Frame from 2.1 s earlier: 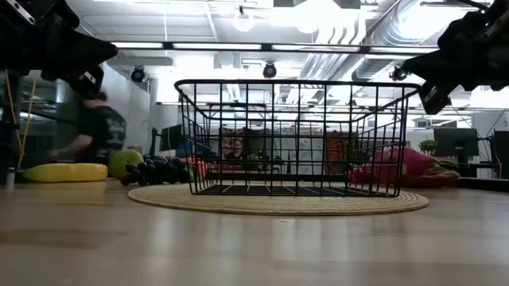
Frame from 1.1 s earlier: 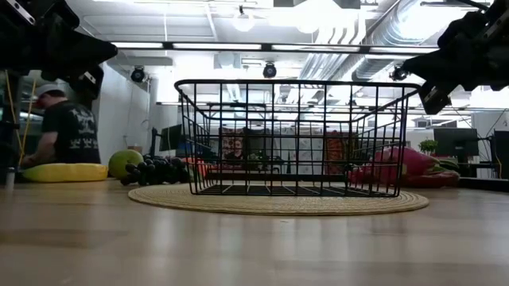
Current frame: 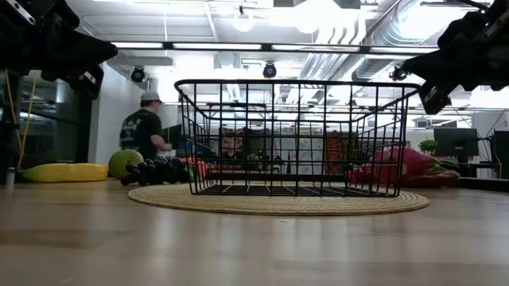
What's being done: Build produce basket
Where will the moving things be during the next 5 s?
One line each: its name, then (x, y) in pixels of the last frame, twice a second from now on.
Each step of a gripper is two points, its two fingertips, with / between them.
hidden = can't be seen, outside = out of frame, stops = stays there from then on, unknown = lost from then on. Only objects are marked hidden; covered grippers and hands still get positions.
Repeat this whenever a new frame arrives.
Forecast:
robot's right gripper: (402, 68)/(402, 68) (402, 68)/(402, 68) (393, 41)/(393, 41) outside/(383, 2) outside outside outside outside outside outside outside

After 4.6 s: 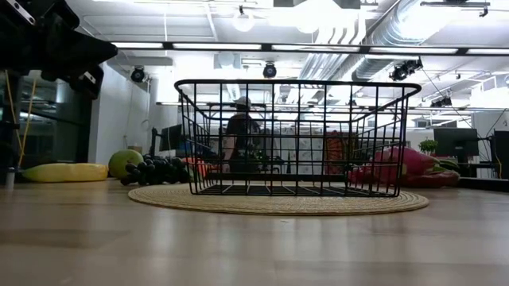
black wire basket: (296, 137) (296, 137) (296, 137) (296, 137) (296, 137) (296, 137) (296, 137) (296, 137) (296, 137) (295, 133) (286, 122)
round woven placemat: (278, 199) (278, 199) (278, 199) (278, 199) (278, 199) (278, 199) (278, 199) (278, 199) (278, 199) (274, 199) (255, 198)
red pomegranate: hidden hidden hidden hidden hidden hidden hidden hidden (313, 37) (315, 127) (311, 137)
robot's right gripper: outside outside outside outside/(351, 0) outside outside outside outside (307, 31)/(315, 57) (311, 129)/(330, 139) (304, 133)/(325, 142)

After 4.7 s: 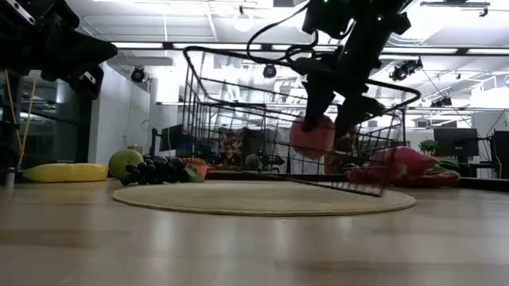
black wire basket: (294, 123) (281, 122) (272, 140) stops
round woven placemat: (264, 199) (250, 197) (258, 197) stops
red pomegranate: (313, 136) (310, 138) (289, 110) (296, 109) (302, 109) (320, 141) (321, 148) (323, 156) (325, 161) stops
robot's right gripper: (308, 138)/(328, 146) (303, 131)/(323, 141) (284, 101)/(301, 114) (243, 9)/(251, 33) (303, 76)/(300, 86) (330, 135)/(330, 139) (325, 145)/(325, 147) (335, 158)/(333, 158) (335, 158)/(333, 158) (339, 157)/(333, 158) (327, 79)/(329, 97)

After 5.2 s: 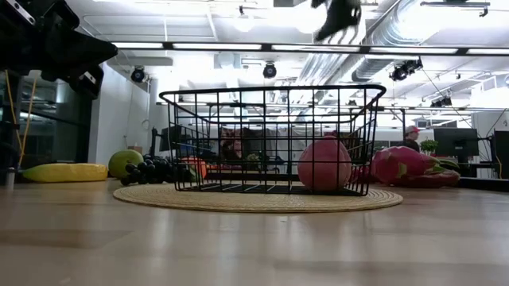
yellow banana: (65, 172) (65, 172) (65, 172) (65, 172) (65, 172) (65, 172) (65, 172) (65, 172) (65, 172) (68, 172) (87, 148)
robot's left gripper: (115, 51)/(114, 50) (120, 29)/(120, 28) (124, 23)/(124, 23) (124, 22)/(124, 22) (128, 28)/(127, 26) (133, 49)/(143, 28) (85, 102)/(110, 101) (68, 142)/(98, 145) (69, 162)/(95, 171) (72, 175)/(96, 183) (82, 177)/(90, 180)
robot's right gripper: (313, 10)/(318, 41) outside/(352, 31) outside outside outside (354, 1)/(354, 1) (354, 6)/(354, 6) stops

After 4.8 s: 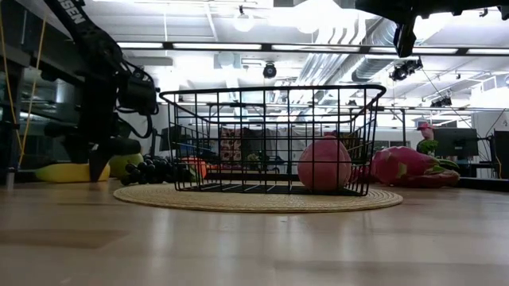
yellow banana: (72, 172) (110, 111) (148, 49) (184, 25) (217, 22) (254, 79) (249, 101) (243, 122) (237, 143) (239, 165) (242, 174)
robot's left gripper: (81, 178)/(93, 182) (90, 157)/(99, 158) (152, 66)/(157, 60) (197, 24)/(200, 15) (230, 18)/(233, 8) (268, 79)/(272, 75) (241, 119)/(244, 117) (248, 137)/(251, 136) (250, 152)/(253, 153) (248, 153)/(252, 154) (250, 145)/(256, 144)

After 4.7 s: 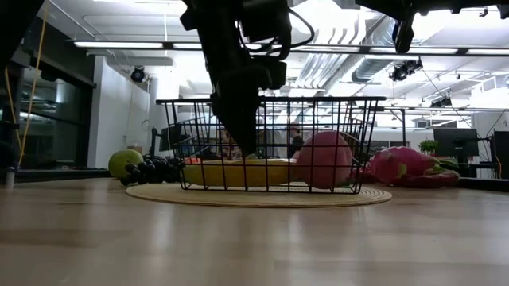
robot's left gripper: (247, 153)/(252, 154) (258, 132)/(264, 129) (258, 98)/(265, 91) outside outside outside outside outside outside outside outside
robot's right gripper: (354, 1)/(354, 1) (354, 1)/(354, 1) (354, 1)/(354, 1) (354, 1)/(354, 1) (354, 1)/(354, 1) (354, 1)/(354, 1) (354, 1)/(354, 1) (391, 93)/(409, 99) (408, 162)/(439, 169) (403, 165)/(431, 176) (400, 179)/(428, 188)

